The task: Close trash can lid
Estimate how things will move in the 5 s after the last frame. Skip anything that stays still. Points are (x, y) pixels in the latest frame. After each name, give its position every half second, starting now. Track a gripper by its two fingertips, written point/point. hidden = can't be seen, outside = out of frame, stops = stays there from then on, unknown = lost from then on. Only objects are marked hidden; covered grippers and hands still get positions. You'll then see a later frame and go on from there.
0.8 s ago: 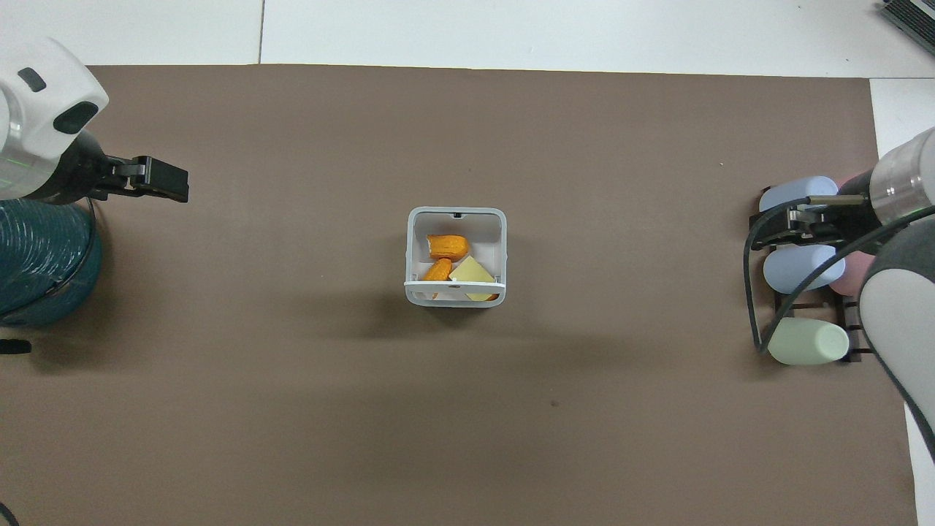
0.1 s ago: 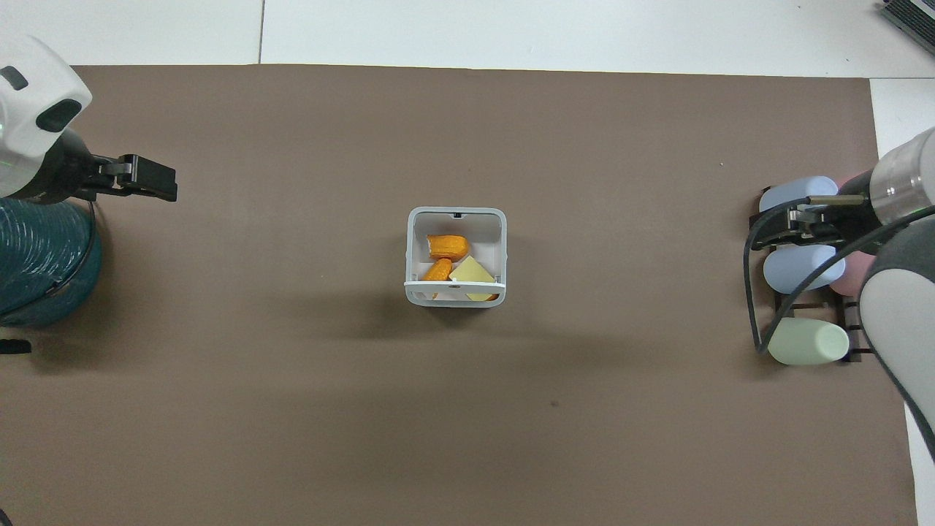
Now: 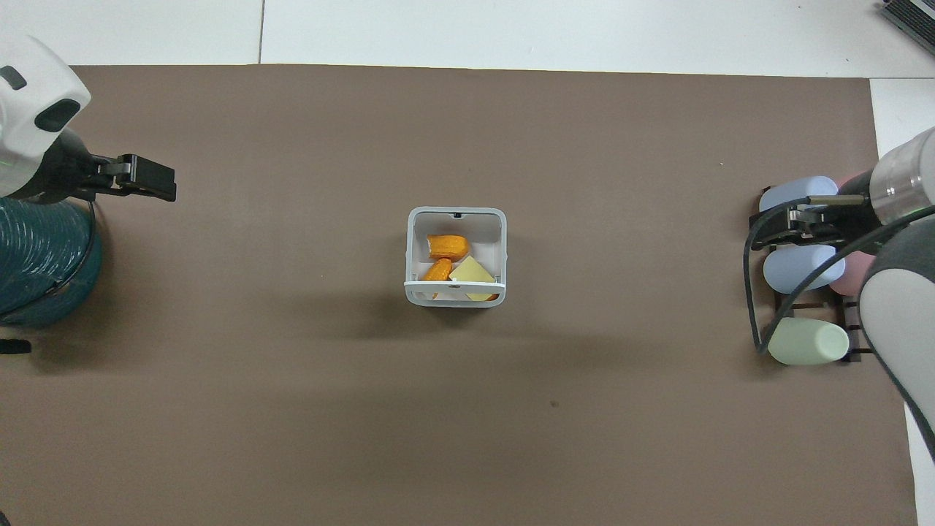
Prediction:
white trash can lid: (456, 291) (456, 291) (456, 291) (456, 291) (456, 291) (456, 291) (456, 291) (456, 291) (456, 291) (456, 278) (456, 264)
left gripper: (175, 197)/(175, 172) (174, 197)/(174, 172) (174, 197)/(172, 171) (174, 197)/(172, 171) (175, 198)/(174, 171) (200, 207)/(199, 180) (294, 251)/(294, 225) (408, 316)/(407, 296) (477, 328)/(475, 311) (492, 289)/(490, 272) (482, 255)/(478, 238)

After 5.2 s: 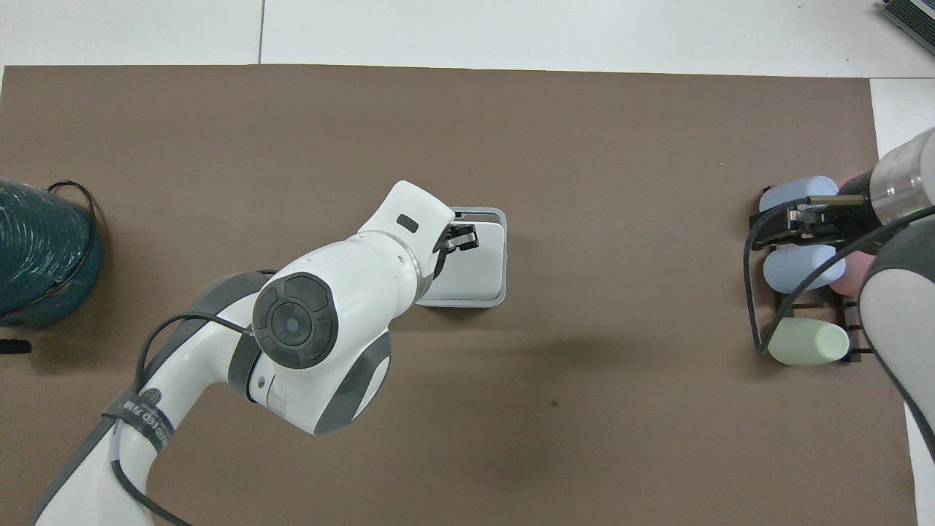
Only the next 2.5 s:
left gripper: (478, 244)/(473, 228) (481, 232)/(477, 216) (477, 227)/(474, 211) (475, 222)/(472, 206) (408, 207)/(408, 186) (235, 191)/(243, 158)

